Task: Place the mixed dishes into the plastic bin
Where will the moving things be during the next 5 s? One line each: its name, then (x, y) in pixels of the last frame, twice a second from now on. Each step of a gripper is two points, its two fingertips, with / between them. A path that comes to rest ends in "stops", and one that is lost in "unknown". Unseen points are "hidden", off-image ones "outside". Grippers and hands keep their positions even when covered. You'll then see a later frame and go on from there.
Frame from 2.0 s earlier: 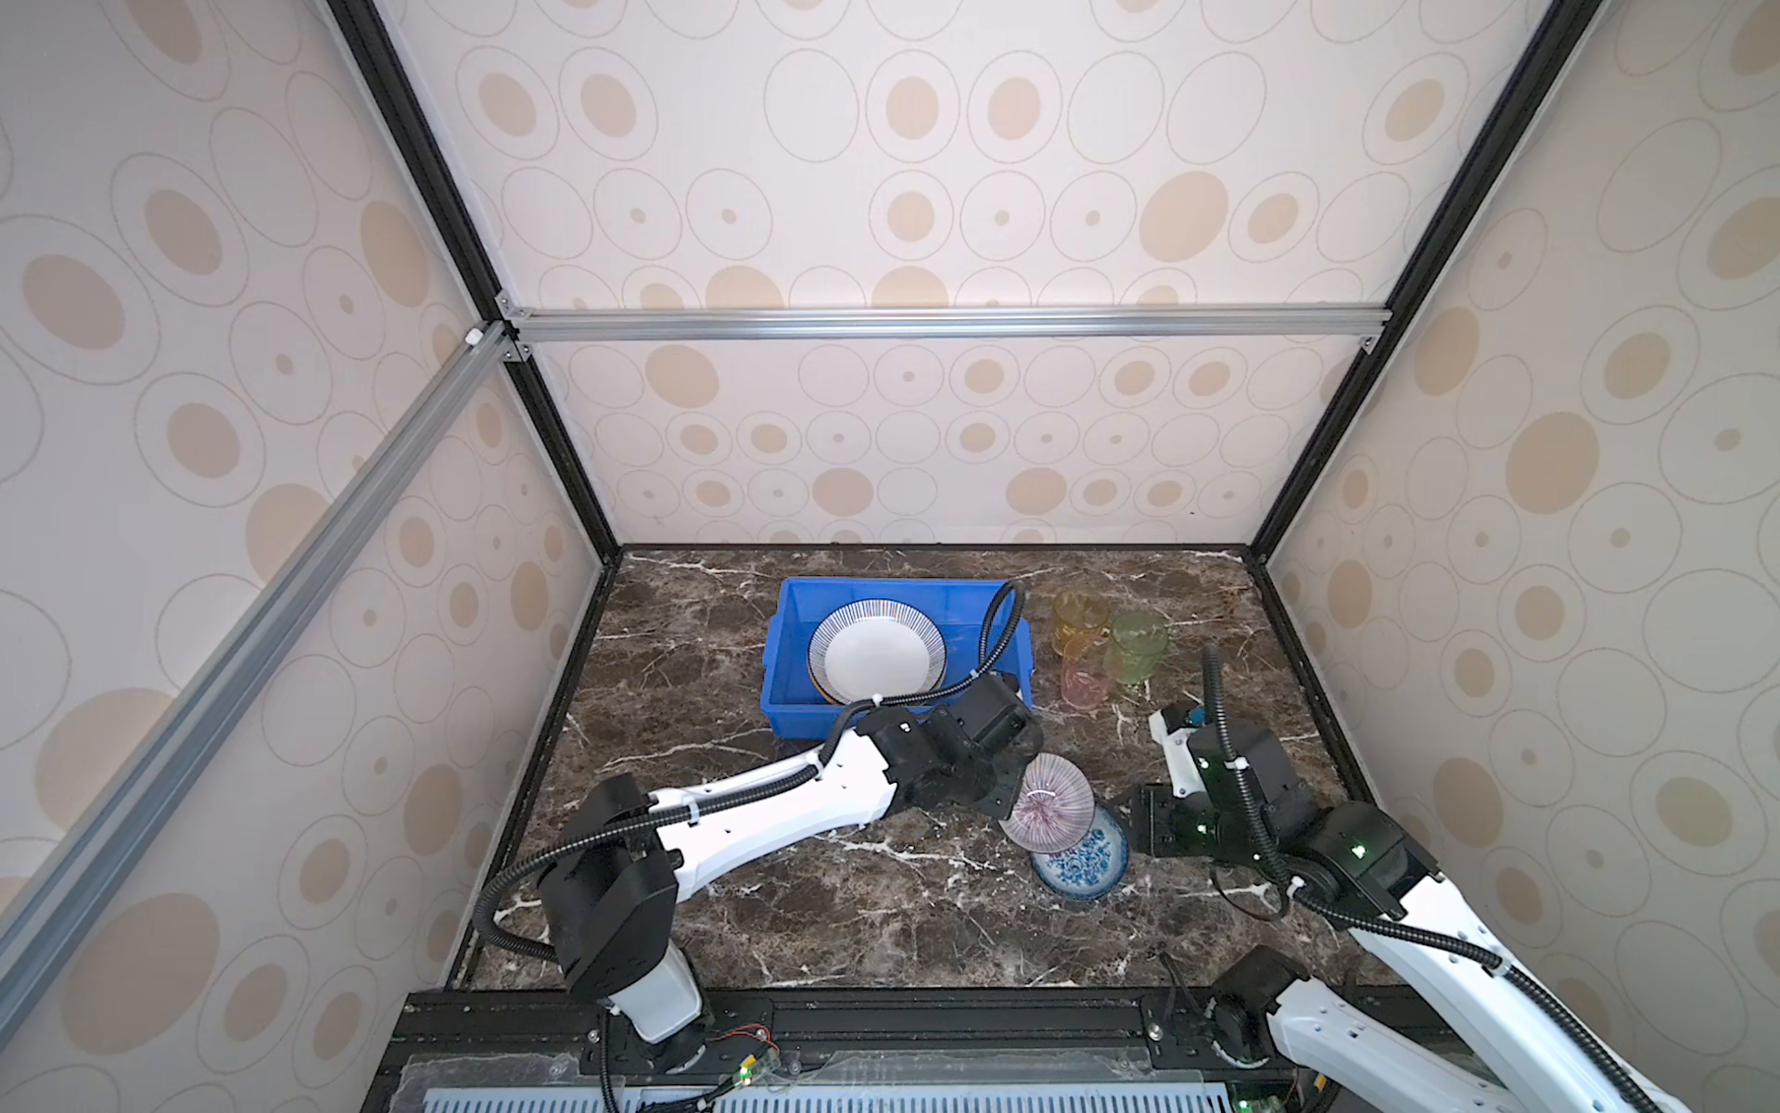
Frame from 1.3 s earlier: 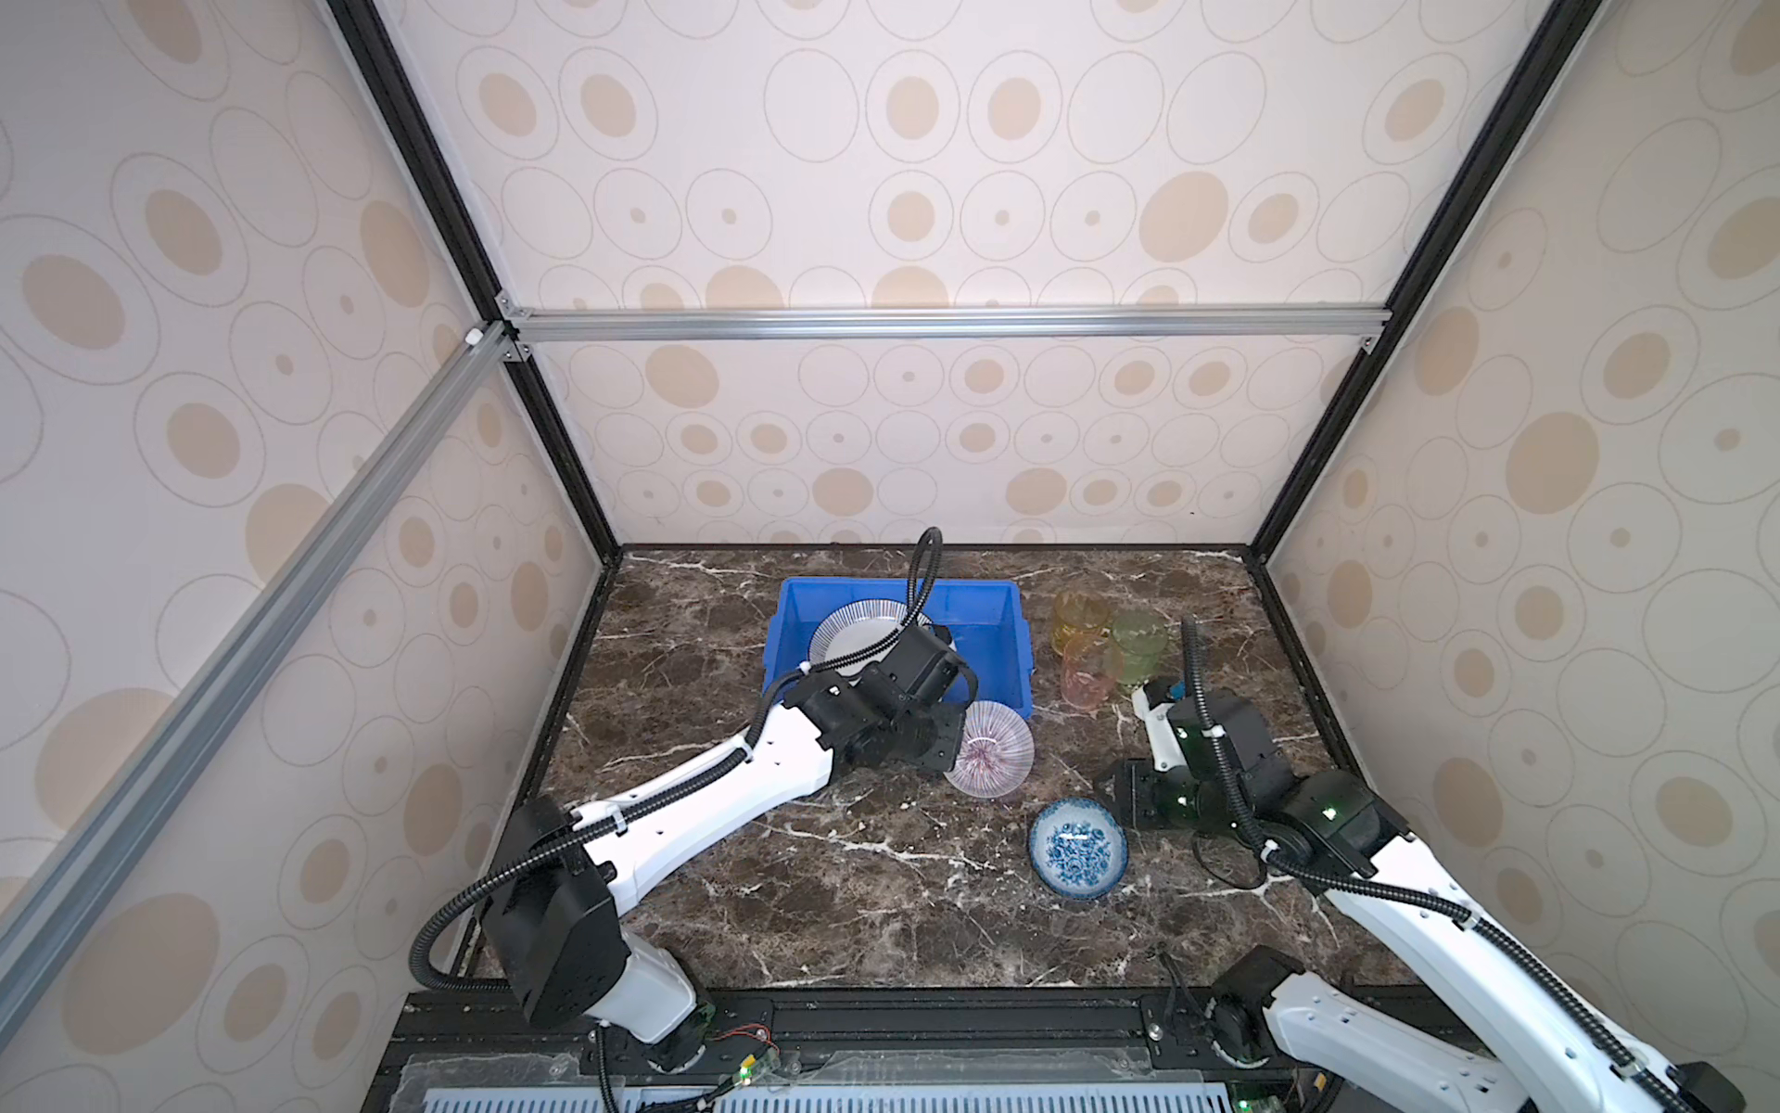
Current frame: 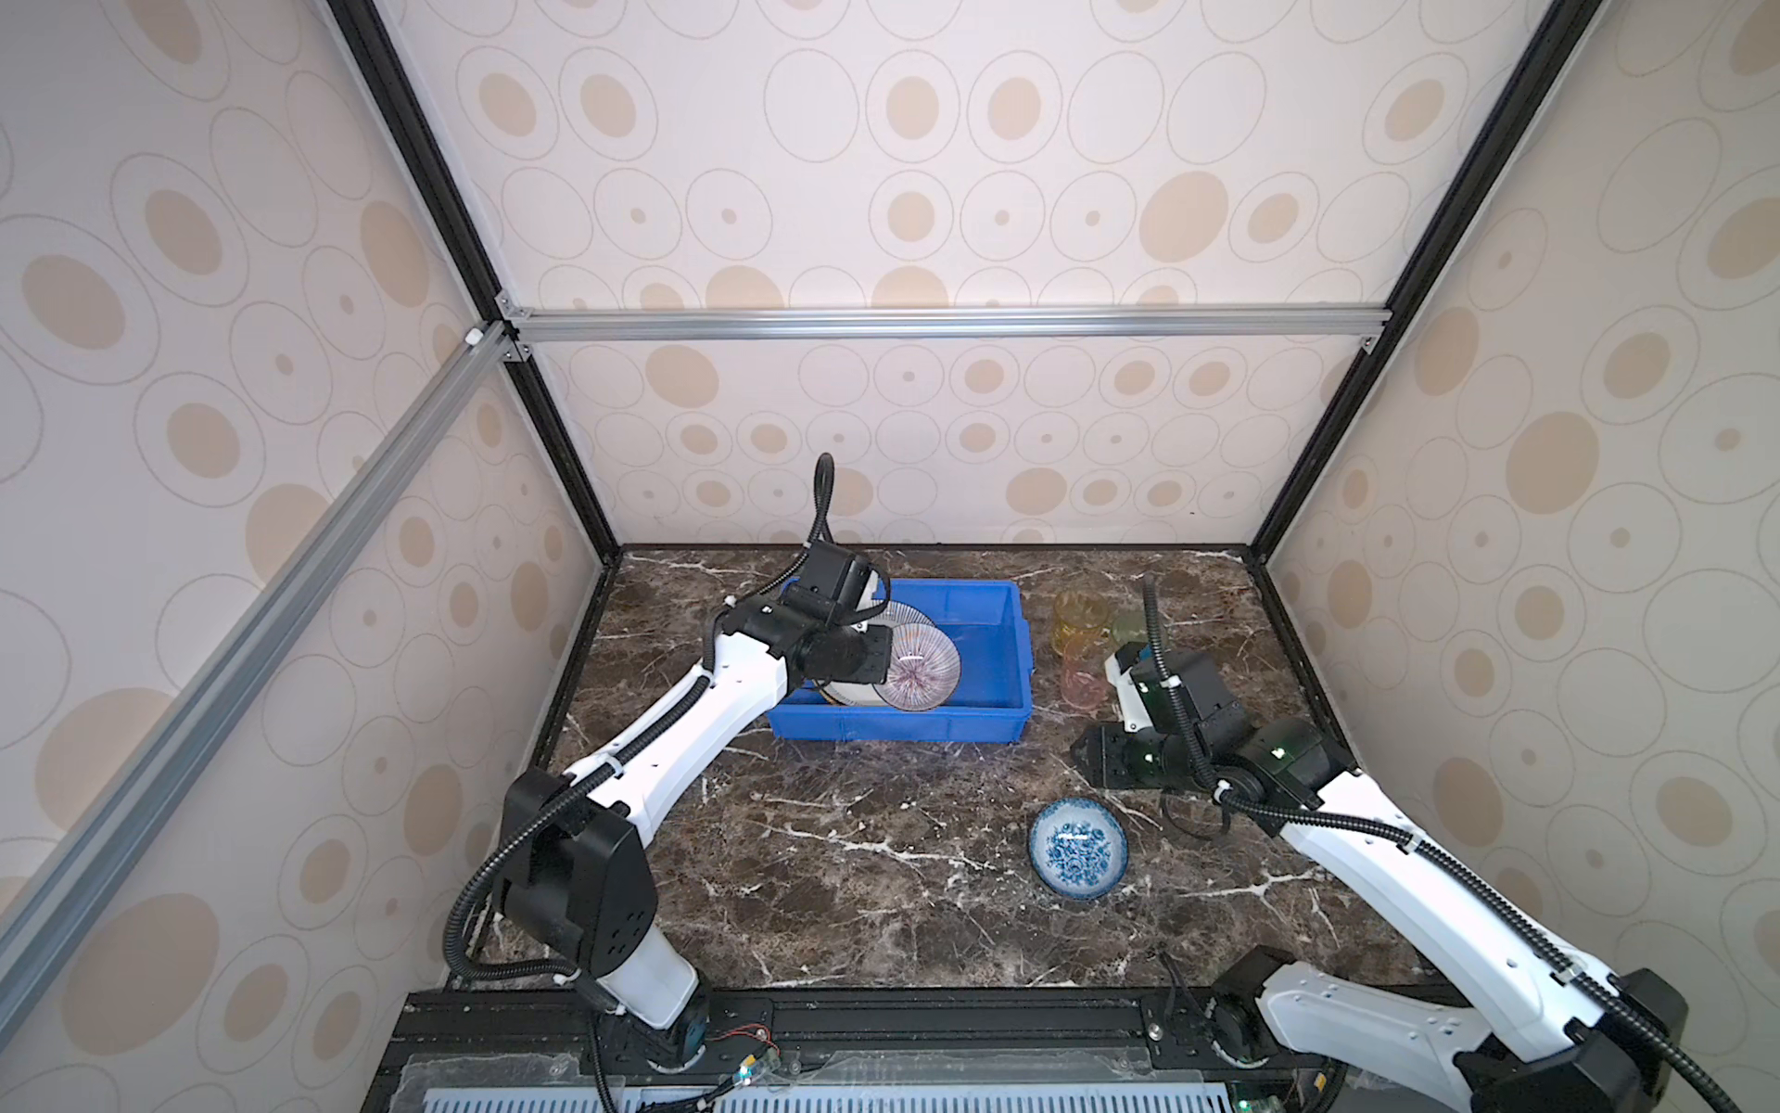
pink patterned bowl: (915, 668) (901, 658) (887, 648) (883, 645) stops
robot's left gripper: (874, 656)/(875, 656) (864, 634)/(865, 634) (851, 639)/(852, 639) (848, 633)/(849, 633) (843, 630)/(843, 630) (842, 636)/(843, 636) (840, 633)/(841, 632) (841, 628)/(841, 628) (837, 634)/(842, 633) (838, 633)/(847, 631) (827, 619)/(840, 616)

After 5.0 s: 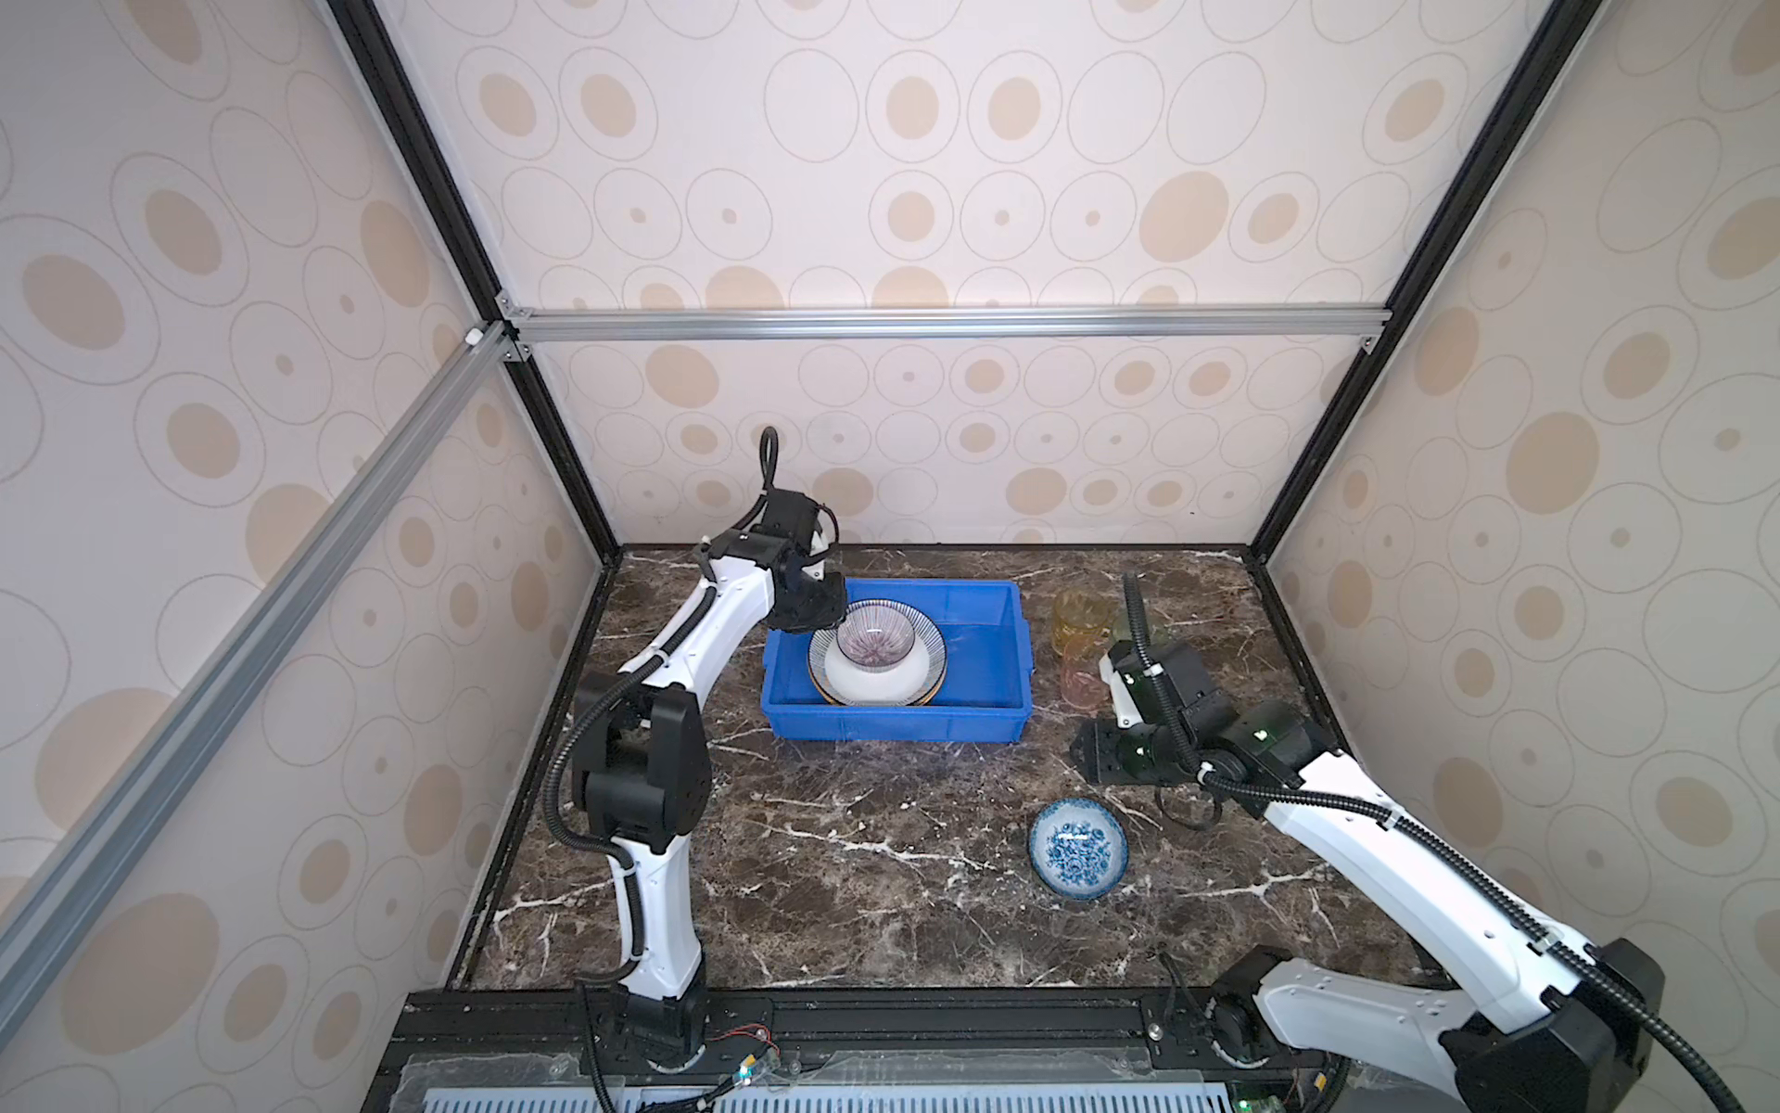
robot's left gripper: (827, 619)/(840, 616) (807, 619)/(822, 616) (801, 654)/(819, 651) (829, 675)/(847, 674) (852, 699)/(870, 700) (848, 707)/(866, 707) stops
robot's right gripper: (1073, 752)/(1107, 751) (1091, 765)/(1125, 766) (1096, 770)/(1130, 773) (1100, 791)/(1135, 794) (1106, 810)/(1141, 813) (1103, 822)/(1138, 824) (1099, 828)/(1132, 829) (1101, 829)/(1128, 830) (1108, 830)/(1121, 830) stops

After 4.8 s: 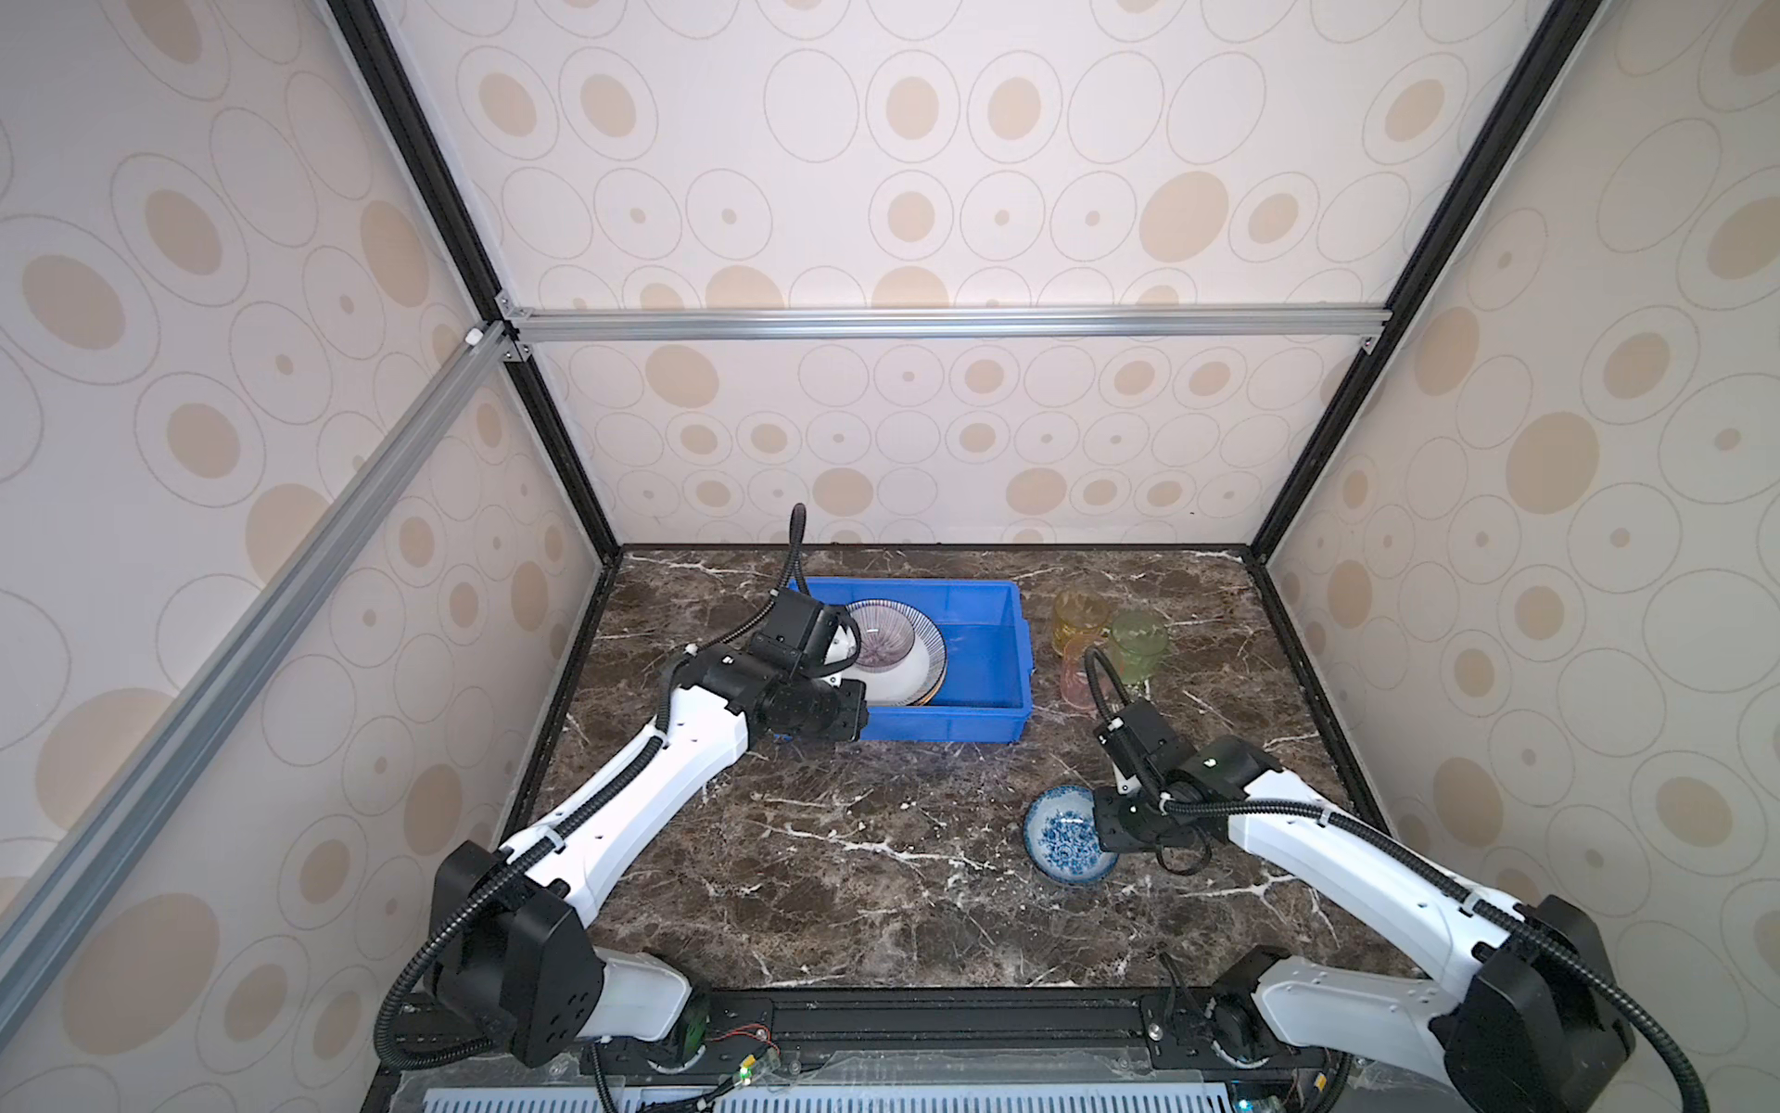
blue floral bowl: (1071, 832) (1065, 821) (1051, 795) (1026, 760) (996, 729) (965, 707) (943, 687) (923, 673) (907, 651) (896, 646) (884, 636)
robot's left gripper: (849, 717)/(868, 717) (845, 716)/(864, 717) (842, 715)/(861, 715) (836, 713)/(855, 713) (811, 707)/(830, 706) (797, 712)/(816, 711) stops
robot's right gripper: (1112, 831)/(1114, 831) (1107, 821)/(1109, 821) (1090, 788)/(1092, 788) (1063, 758)/(1065, 758) (1032, 729)/(1034, 729) (1002, 707)/(1004, 707) (978, 686)/(980, 686) (959, 670)/(961, 670) (941, 648)/(943, 648) (930, 641)/(932, 641) (917, 629)/(919, 629)

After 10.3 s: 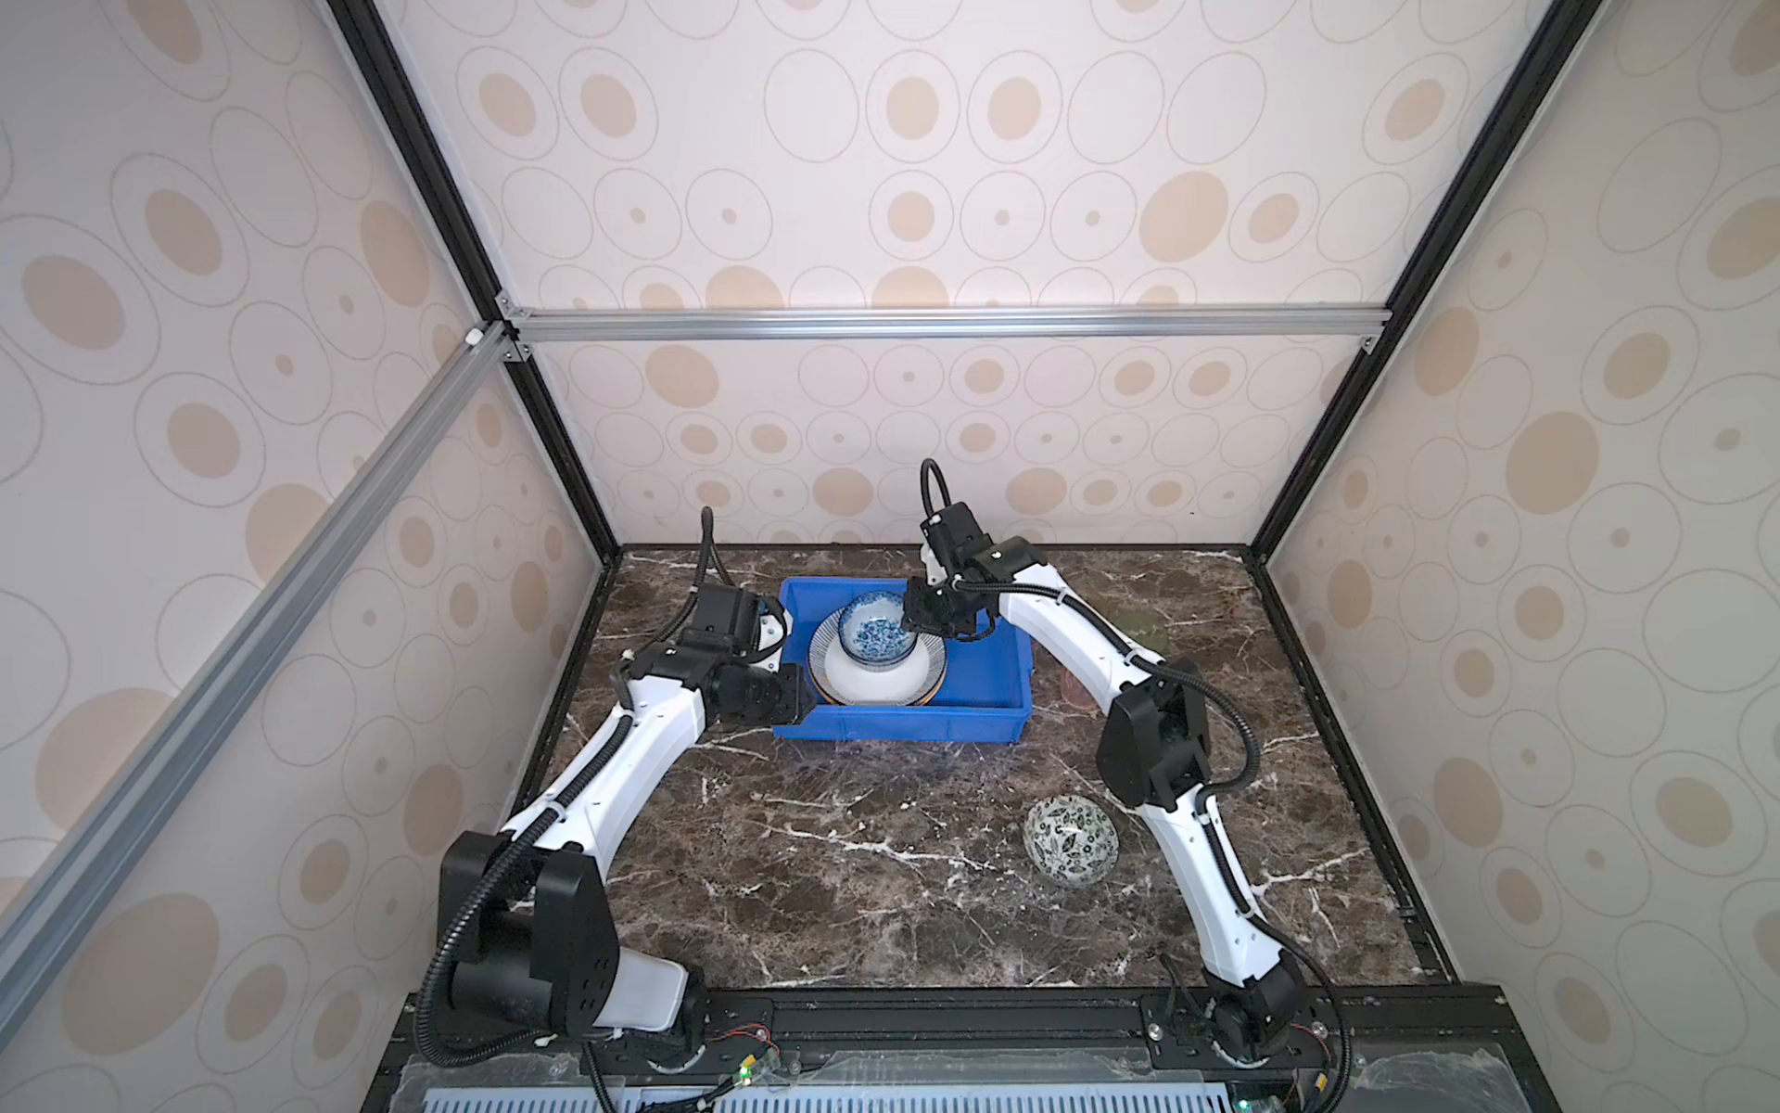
robot's right gripper: (902, 623)/(915, 626) (904, 625)/(918, 627) (910, 627)/(923, 628) (926, 616)/(944, 618) (955, 633)/(974, 634) (998, 664)/(1018, 664) (1032, 698)/(1055, 697) (1069, 727)/(1095, 727) (1087, 735)/(1117, 736) (1100, 761)/(1131, 763) (1110, 791)/(1141, 796)

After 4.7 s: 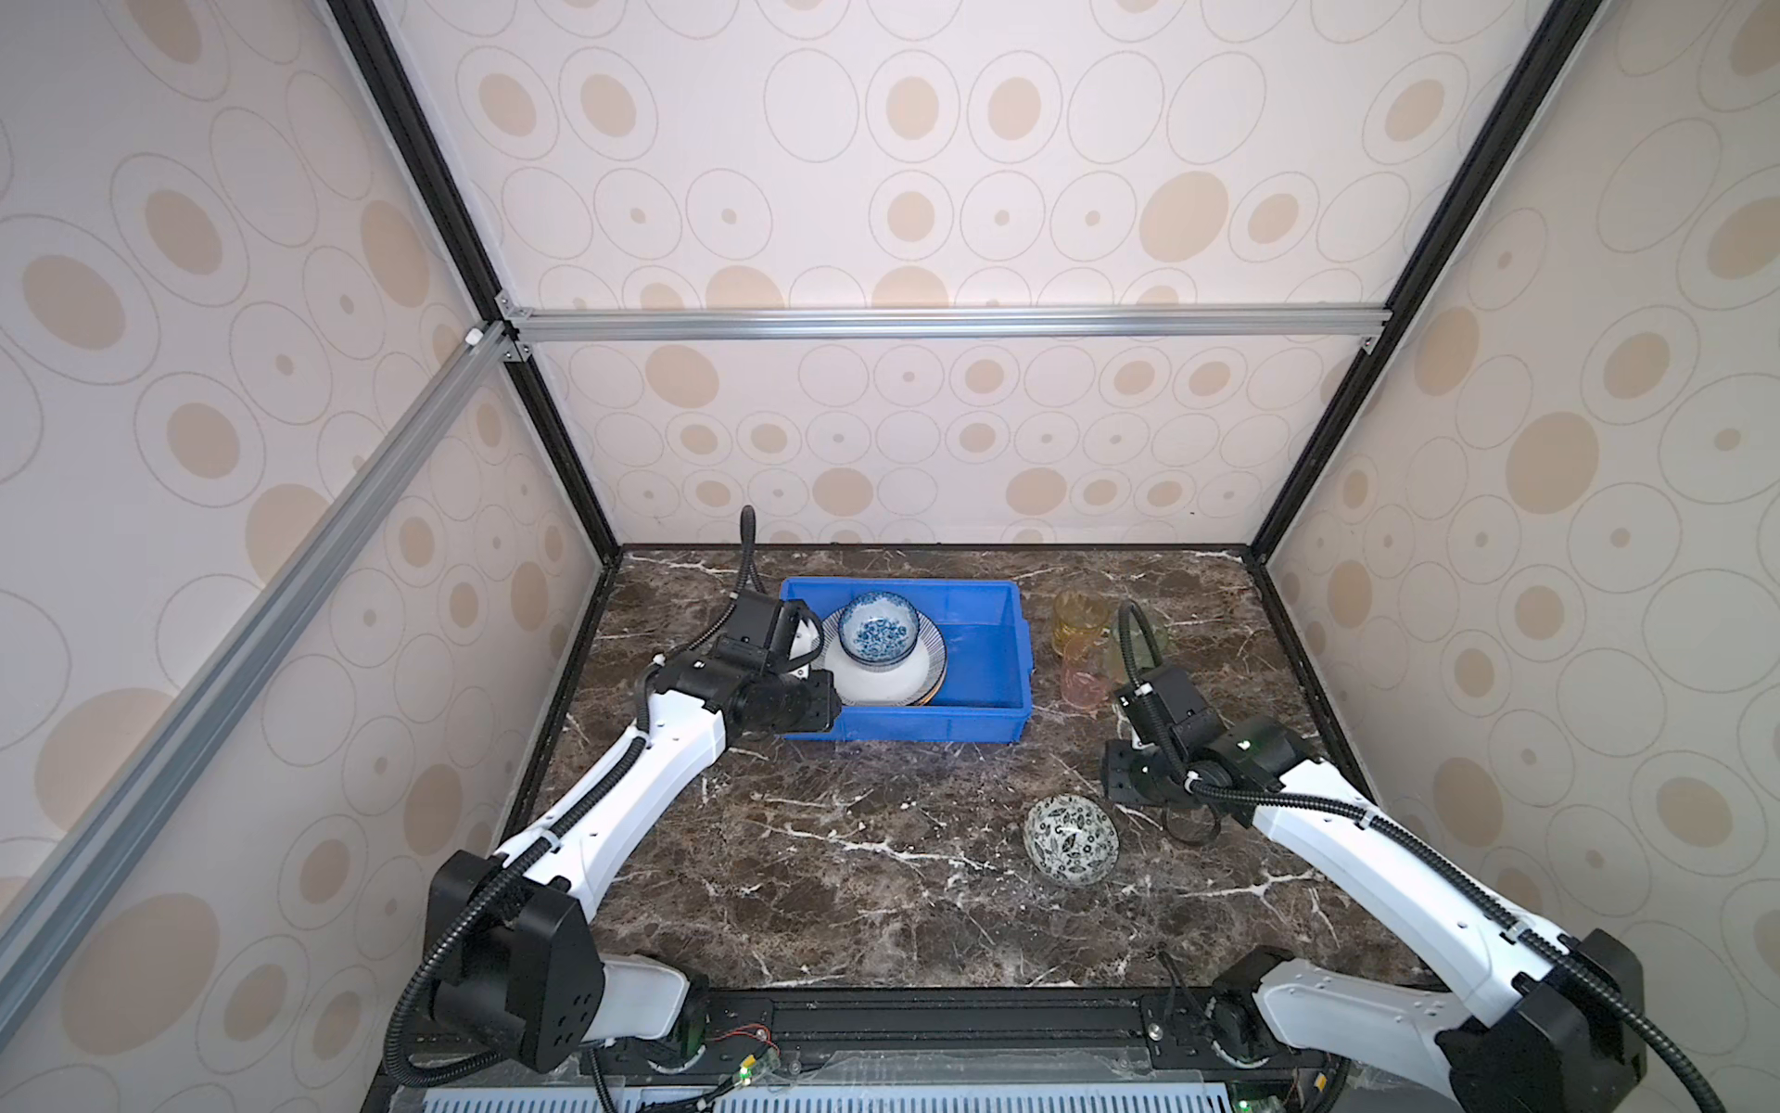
black and white speckled bowl: (1071, 840) (1071, 840) (1071, 840) (1071, 840) (1071, 840) (1071, 840) (1073, 838) (1074, 833) (1069, 819) (1065, 794) (1054, 766)
robot's left gripper: (819, 707)/(841, 704) (817, 707)/(840, 705) (812, 717)/(835, 714) (807, 733)/(831, 729) (808, 741)/(832, 737) (808, 741)/(833, 738) (809, 745)/(835, 741) (812, 736)/(837, 732) stops
robot's right gripper: (1105, 774)/(1136, 777) (1109, 795)/(1139, 800) (1106, 809)/(1136, 814) (1103, 813)/(1131, 818) (1101, 820)/(1127, 826) (1104, 835)/(1122, 840) (1104, 840)/(1114, 843) (1107, 841)/(1110, 841) (1107, 830)/(1110, 830) (1105, 808)/(1108, 809) (1092, 776)/(1095, 776)

